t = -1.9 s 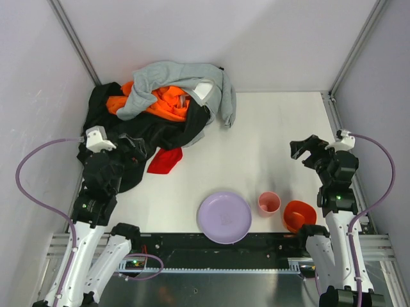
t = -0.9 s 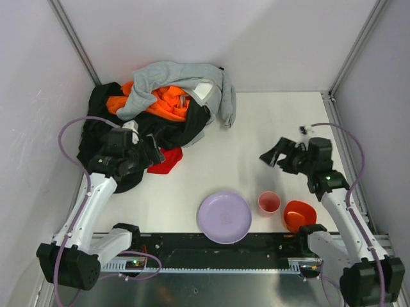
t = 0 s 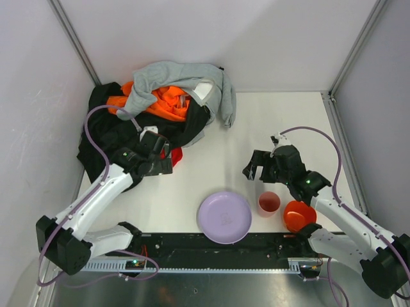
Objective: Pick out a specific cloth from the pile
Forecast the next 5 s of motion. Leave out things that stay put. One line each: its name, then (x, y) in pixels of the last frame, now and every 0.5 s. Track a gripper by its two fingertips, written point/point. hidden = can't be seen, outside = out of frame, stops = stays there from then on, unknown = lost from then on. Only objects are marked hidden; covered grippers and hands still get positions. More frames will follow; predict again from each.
red cloth: (165, 157) (165, 157) (165, 157) (165, 157) (165, 157) (165, 157) (165, 157) (165, 158) (160, 166) stops
grey sweatshirt: (183, 91) (183, 91) (183, 91) (183, 91) (183, 91) (183, 92) (183, 92) (183, 93) (183, 100) stops
robot's left gripper: (143, 170)/(167, 168) (155, 153)/(178, 153) (183, 114)/(205, 117) (194, 103)/(215, 108) (198, 109)/(217, 113) (197, 113)/(216, 116) (206, 113)/(208, 113) (206, 116)/(208, 116) (202, 125)/(209, 126) (204, 121)/(224, 123) (210, 122)/(230, 125)
robot's right gripper: (244, 171)/(264, 172) (247, 167)/(266, 169) (249, 164)/(268, 167) (251, 163)/(269, 166) (252, 164)/(270, 167) (250, 168)/(268, 171) (248, 169)/(266, 172) stops

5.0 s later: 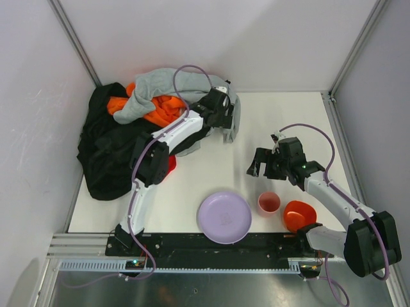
red cloth: (161, 166) (163, 165) (164, 164) (163, 161) (163, 160) (162, 163) (152, 170) (147, 174) stops
grey sweatshirt: (184, 99) (185, 99) (185, 98) (183, 92) (174, 86) (173, 96) (157, 109) (150, 115) (155, 118) (160, 120) (160, 120)
black garment: (126, 144) (126, 144) (126, 145) (124, 141) (121, 139) (122, 139) (127, 137) (130, 137) (128, 139) stops
orange cloth: (152, 108) (153, 108) (153, 108) (146, 109) (141, 112) (147, 115) (160, 105) (168, 100) (169, 103) stops
robot's left gripper: (210, 122)/(229, 124) (216, 124)/(218, 125) (216, 122)/(217, 122) (197, 93)/(198, 93) (161, 74)/(162, 73) (150, 94)/(151, 93) (119, 120)/(120, 119) (122, 133)/(123, 132) (117, 137)/(130, 122) (125, 143)/(138, 129) (147, 166)/(166, 157)
robot's right gripper: (248, 172)/(266, 173) (248, 172)/(267, 174) (247, 173)/(265, 174) (246, 174)/(264, 175) (245, 175)/(263, 176) (243, 176)/(262, 177) (241, 178)/(260, 178) (240, 179)/(258, 179) (238, 180)/(257, 179) (235, 183)/(254, 182) (235, 186)/(254, 185)

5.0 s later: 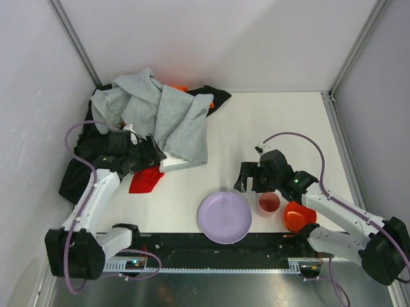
red cloth: (147, 174) (147, 174) (147, 174) (147, 174) (149, 168) stops
grey sweatshirt: (160, 120) (160, 120) (160, 119) (161, 117) (162, 106) (163, 102) (162, 97) (158, 96) (154, 101) stops
orange cloth: (170, 106) (170, 106) (170, 106) (165, 107) hidden (151, 106) hidden (168, 109) stops
robot's left gripper: (147, 166)/(165, 157) (148, 168)/(169, 163) (154, 161)/(167, 159) (162, 155)/(162, 155) (162, 123)/(163, 123) (158, 98)/(158, 98) (156, 103)/(156, 102) (147, 113)/(147, 113) (145, 120)/(146, 120) stops
robot's right gripper: (235, 186)/(254, 185) (235, 186)/(255, 185) (235, 187)/(254, 186) (235, 188)/(254, 187) (234, 189)/(254, 188) (234, 189)/(253, 188) (230, 179)/(249, 178) (207, 173)/(224, 172) (188, 167)/(204, 168) (177, 168)/(192, 172) (162, 168)/(174, 173)

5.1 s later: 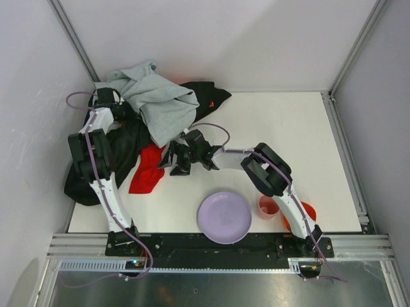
red cloth: (149, 168) (146, 168) (145, 168) (152, 171) (150, 170) (149, 170) (149, 170) (162, 169) (173, 160) (180, 153) (192, 147)
black garment: (129, 143) (129, 143) (129, 143) (129, 143) (129, 143) (129, 143) (128, 144) (128, 145) (130, 147) (132, 149) (133, 150)
robot's right gripper: (159, 167)/(171, 173) (148, 162)/(155, 167) (151, 168)/(151, 168) (172, 176)/(172, 176) (163, 172)/(173, 178) (149, 166)/(161, 172) (152, 171)/(152, 171) (173, 171)/(173, 171) (186, 157)/(186, 157) (196, 146)/(196, 146) (202, 132)/(202, 132)

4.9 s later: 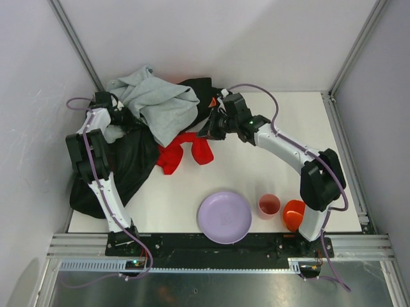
red cloth: (184, 149) (213, 142) (266, 141) (270, 150) (272, 157) (272, 157) (271, 154) (285, 141) (308, 124) (303, 141) (300, 153)
robot's left gripper: (146, 128)/(146, 128) (145, 128)/(145, 128) (143, 129)/(143, 129) (143, 129)/(143, 129) (143, 129)/(143, 129) (139, 135)/(141, 132) (129, 146)/(144, 133) (127, 147)/(143, 136) (129, 150)/(146, 142) (143, 153)/(159, 148) (163, 160)/(181, 160)
robot's right gripper: (199, 135)/(199, 135) (225, 115)/(225, 115) (262, 87)/(262, 87) (267, 124)/(268, 124) (281, 150)/(297, 163) (272, 161)/(289, 172) (276, 165)/(279, 168) (291, 145)/(292, 146) (310, 111)/(311, 111) (302, 136)/(303, 136) (292, 149)/(297, 152)

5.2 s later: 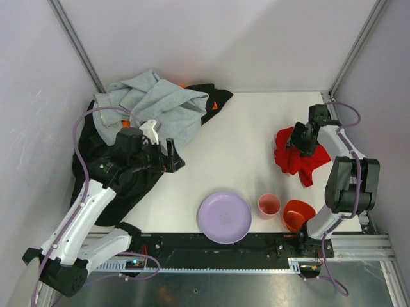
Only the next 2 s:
robot's left gripper: (164, 161)/(184, 163) (148, 161)/(171, 161) (135, 161)/(160, 159) (129, 165)/(154, 162) (126, 166)/(151, 163)
robot's right gripper: (287, 149)/(299, 155) (281, 141)/(302, 148) (264, 141)/(286, 146) (265, 150)/(287, 154) (275, 154)/(297, 159)

